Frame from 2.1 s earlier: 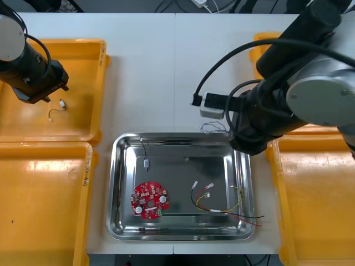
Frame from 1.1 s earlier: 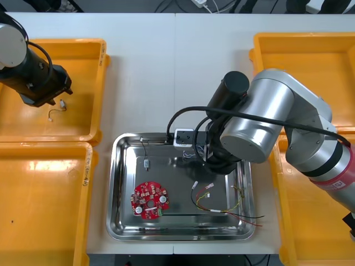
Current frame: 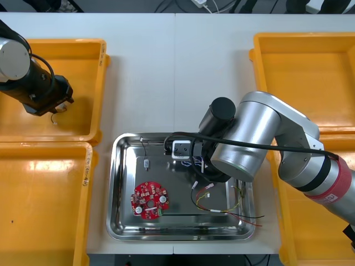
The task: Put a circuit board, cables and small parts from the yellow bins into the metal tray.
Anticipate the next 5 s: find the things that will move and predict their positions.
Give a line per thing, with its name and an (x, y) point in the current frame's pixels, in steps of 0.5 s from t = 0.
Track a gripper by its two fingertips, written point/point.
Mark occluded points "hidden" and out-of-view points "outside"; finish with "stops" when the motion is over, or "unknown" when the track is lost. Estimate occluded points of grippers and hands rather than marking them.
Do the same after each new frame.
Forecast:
short black cable with white connectors: (59, 112) (57, 111) (53, 116) (44, 105) (38, 101) (55, 101) (99, 115) (142, 129) (153, 141) (155, 153) (157, 163)
robot's left gripper: (72, 101)/(57, 111) (66, 106)/(63, 108) (63, 112)/(60, 114) (56, 102)/(52, 104) (51, 99)/(47, 100) (71, 98)/(67, 99) (121, 107)/(117, 108) (158, 124)/(153, 124) (170, 140)/(166, 141) (173, 151)/(169, 151) (172, 161)/(168, 161)
robot's right gripper: (208, 169)/(209, 150) (221, 171)/(221, 152) (231, 138)/(236, 118) (275, 106)/(286, 90) (313, 83)/(333, 75) (345, 91)/outside (347, 114)/outside (349, 112)/outside (351, 111)/outside stops

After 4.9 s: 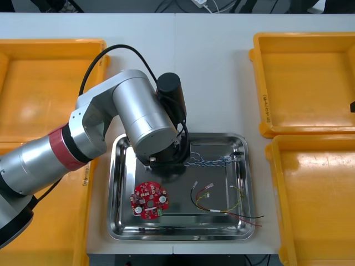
robot's left gripper: (172, 159)/(168, 159) (171, 162)/(167, 162) (172, 161)/(161, 161) (175, 160)/(157, 161) (176, 157)/(157, 157) (167, 143)/(147, 144) (147, 123)/(126, 126) (109, 123)/(88, 125) (66, 121)/(45, 125) (37, 123)/(15, 126) (17, 133)/outside

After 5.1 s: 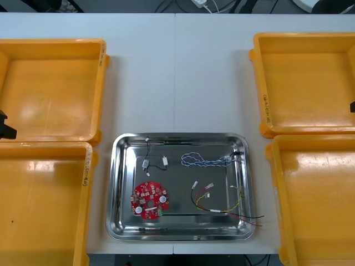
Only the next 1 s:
robot's left gripper: (16, 136)/outside (15, 145)/outside (15, 145)/outside

